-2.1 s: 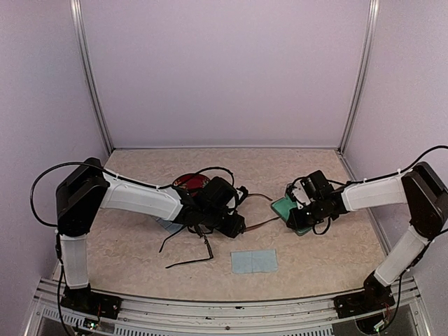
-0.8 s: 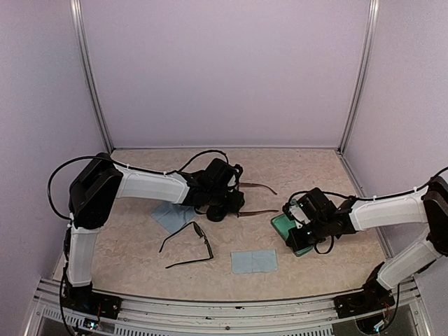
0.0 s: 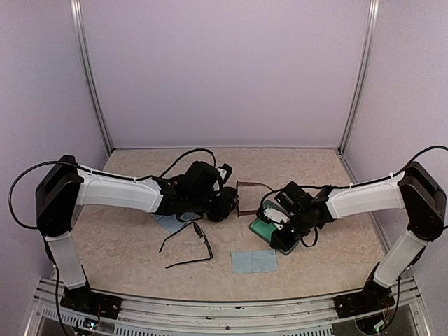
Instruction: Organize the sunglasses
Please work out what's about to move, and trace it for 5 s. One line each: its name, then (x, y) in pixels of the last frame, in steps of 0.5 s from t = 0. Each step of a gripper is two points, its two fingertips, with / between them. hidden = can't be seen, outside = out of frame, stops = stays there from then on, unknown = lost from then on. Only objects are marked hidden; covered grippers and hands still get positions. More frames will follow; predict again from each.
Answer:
green-lined glasses case: (275, 231) (277, 228) (280, 223) (282, 219) stops
robot's left gripper: (221, 201)/(235, 206) (219, 205)/(233, 210) (218, 207)/(231, 213) (218, 211)/(232, 217) (233, 224)/(244, 232) (232, 242)/(241, 249) (232, 243)/(240, 248) (235, 243)/(243, 249) (233, 243)/(241, 251) (229, 245)/(238, 252) (230, 249)/(236, 254)
robot's right gripper: (271, 247)/(273, 245) (273, 245)/(280, 239) (286, 240)/(294, 235) (292, 236)/(303, 230) (279, 236)/(288, 232) (270, 250)/(278, 246) (268, 251)/(273, 248) stops

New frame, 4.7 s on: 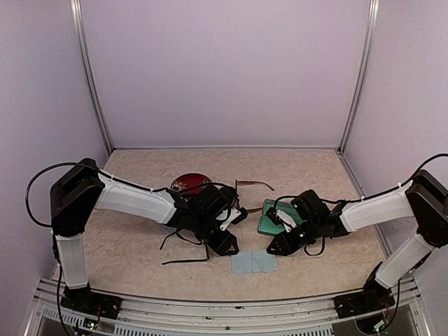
folded light blue cloth: (254, 261) (254, 261) (254, 261) (254, 261) (261, 252) (268, 242) (279, 233) (282, 230) (282, 228) stops
robot's left gripper: (228, 246)/(237, 253) (232, 250)/(237, 255) (232, 252)/(237, 256) (233, 254)/(236, 256) (237, 253)/(237, 253) (253, 233)/(253, 233) (266, 218)/(266, 219) stops
robot's right gripper: (268, 251)/(272, 248) (268, 251)/(272, 249) (269, 251)/(272, 249) (268, 252)/(271, 250) (272, 250)/(272, 250) (286, 234)/(286, 234) (299, 229)/(299, 229) (302, 224)/(302, 224) (300, 223)/(301, 223) stops

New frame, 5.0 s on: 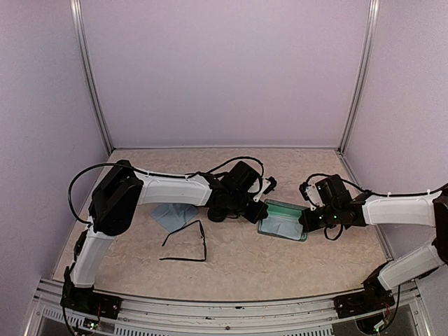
robot's left gripper: (265, 216)/(265, 216) (265, 216)/(265, 216) (266, 216)/(266, 216) (266, 215)/(266, 215) (267, 216)/(267, 216) (266, 216)/(268, 217) (264, 214)/(269, 218) (258, 212)/(265, 217) (242, 203)/(254, 209) (198, 196)/(213, 200) (173, 217)/(188, 222)
robot's right gripper: (301, 220)/(301, 220) (301, 220)/(301, 220) (301, 220)/(301, 220) (301, 220)/(301, 219) (301, 219)/(301, 219) (300, 219)/(302, 219) (300, 219)/(304, 219) (301, 217)/(311, 216) (290, 224)/(299, 222) (261, 234)/(272, 227) (251, 237)/(262, 229)

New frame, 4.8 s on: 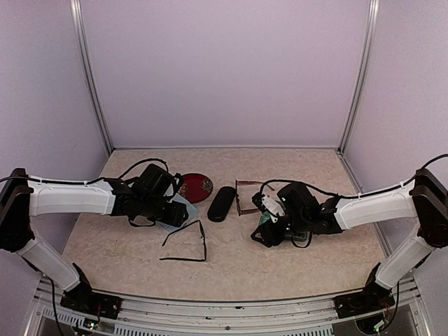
black thin-framed sunglasses: (188, 243) (188, 243) (190, 244) (196, 244) (213, 241) (222, 238) (225, 236) (226, 236) (226, 236) (221, 235) (221, 235)
robot's left gripper: (172, 212)/(188, 217) (177, 226)/(187, 230) (190, 232)/(194, 234) (202, 231)/(202, 231) (220, 224)/(220, 224) (229, 222)/(230, 222) (232, 221)/(232, 221) (233, 219)/(234, 220) (233, 221)/(234, 221) (228, 218)/(228, 219) (229, 218)/(230, 219)
robot's right gripper: (251, 237)/(262, 229) (252, 237)/(263, 229) (254, 236)/(265, 228) (249, 234)/(260, 226) (237, 233)/(250, 224) (231, 230)/(245, 227) (235, 226)/(245, 227) (237, 222)/(244, 225) (238, 222)/(246, 226) (246, 218)/(254, 217) (243, 219)/(250, 217)

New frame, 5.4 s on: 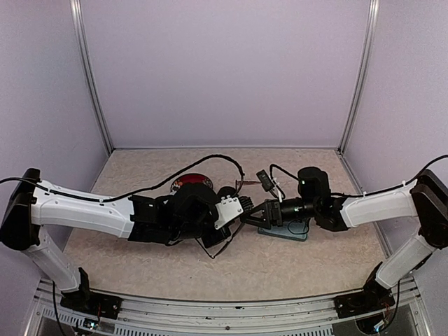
black thin-framed sunglasses: (221, 235) (222, 240) (226, 246) (228, 238) (229, 220) (230, 215) (231, 216) (236, 217) (238, 219) (237, 224) (237, 233)
robot's left gripper: (232, 222)/(232, 222) (229, 225)/(229, 225) (238, 233)/(238, 233) (238, 229)/(238, 229) (237, 203)/(237, 203) (232, 200)/(232, 200) (235, 203)/(235, 203) (234, 205)/(235, 205) (232, 206)/(232, 206) (228, 215)/(228, 216) (223, 226)/(224, 226)
robot's right gripper: (241, 219)/(246, 216) (248, 222)/(250, 211) (245, 235)/(243, 216) (247, 233)/(246, 216) (247, 217)/(256, 207) (236, 239)/(251, 227) (228, 238)/(247, 223) (234, 235)/(249, 224) (241, 235)/(253, 225) (249, 238)/(260, 227) (254, 236)/(265, 223)

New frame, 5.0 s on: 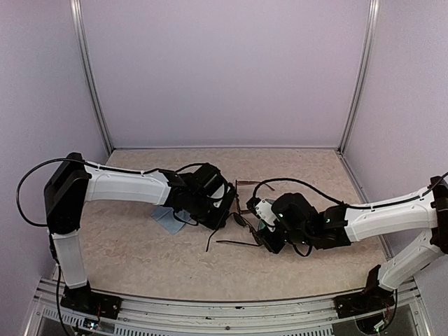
black thin-framed sunglasses: (237, 232) (238, 232) (242, 230) (242, 229) (244, 228) (246, 230) (247, 233) (249, 238) (251, 243) stops
robot's left gripper: (223, 225)/(224, 225) (223, 225)/(224, 225) (230, 226)/(230, 226) (230, 227)/(231, 227) (231, 227)/(231, 227) (233, 229)/(236, 230) (225, 217)/(235, 221) (203, 221)/(211, 231) (230, 229)/(237, 244) (235, 235)/(238, 251) (240, 242)/(241, 256)
robot's right gripper: (254, 235)/(265, 223) (251, 247)/(267, 226) (249, 249)/(265, 229) (252, 240)/(263, 227) (256, 237)/(263, 229) (259, 235)/(263, 231) (262, 236)/(265, 233) (260, 239)/(261, 235) (255, 247)/(256, 243) (253, 249)/(254, 245) (252, 250)/(253, 245)

